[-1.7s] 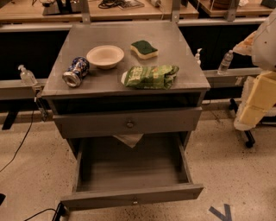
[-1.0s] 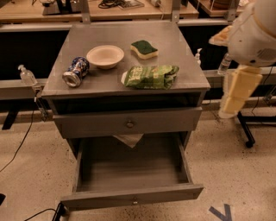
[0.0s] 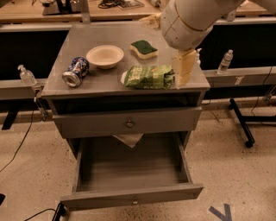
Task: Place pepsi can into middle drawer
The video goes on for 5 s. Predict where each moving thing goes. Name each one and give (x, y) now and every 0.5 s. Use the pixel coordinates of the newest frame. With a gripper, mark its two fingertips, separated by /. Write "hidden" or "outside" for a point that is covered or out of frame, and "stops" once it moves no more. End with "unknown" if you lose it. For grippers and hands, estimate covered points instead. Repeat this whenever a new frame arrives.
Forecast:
robot gripper with yellow fingers: (139, 21)/(179, 87) (134, 24)/(178, 85) (114, 35)/(165, 84) (88, 50)/(145, 83) (62, 65)/(125, 82) (45, 71)/(106, 83) (30, 72)/(91, 87) (31, 73)/(86, 86) (26, 65)/(88, 78) (30, 61)/(89, 74) (41, 63)/(87, 73)

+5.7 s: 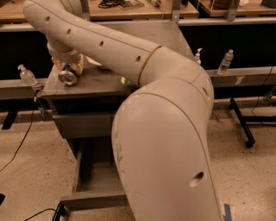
blue pepsi can: (71, 70) (72, 69) (73, 69) (86, 65) (101, 66) (110, 69) (108, 76) (109, 89) (113, 95) (119, 102) (127, 117)
robot gripper with yellow fingers: (59, 68)/(80, 74) (60, 69)/(81, 74) (62, 69)/(82, 74) (72, 62)/(96, 70) (87, 61)/(113, 70) (97, 64)/(124, 72) (94, 70)/(122, 77) (96, 85)/(121, 88) (100, 93)/(123, 95) (107, 101)/(128, 102) (116, 117)/(134, 114)

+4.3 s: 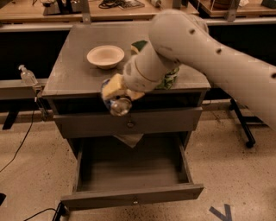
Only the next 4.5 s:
blue pepsi can: (116, 97) (124, 112) (127, 118) (127, 129) (129, 139) (129, 142) (133, 148) (139, 153) (141, 153) (143, 154)
robot gripper with yellow fingers: (103, 96)/(126, 98) (113, 112)/(132, 110) (116, 119)/(134, 115) (118, 130)/(133, 125) (121, 142)/(133, 135) (121, 146)/(134, 137) (128, 153)/(138, 142) (135, 159)/(143, 147) (137, 159)/(145, 148) (140, 160)/(147, 149)

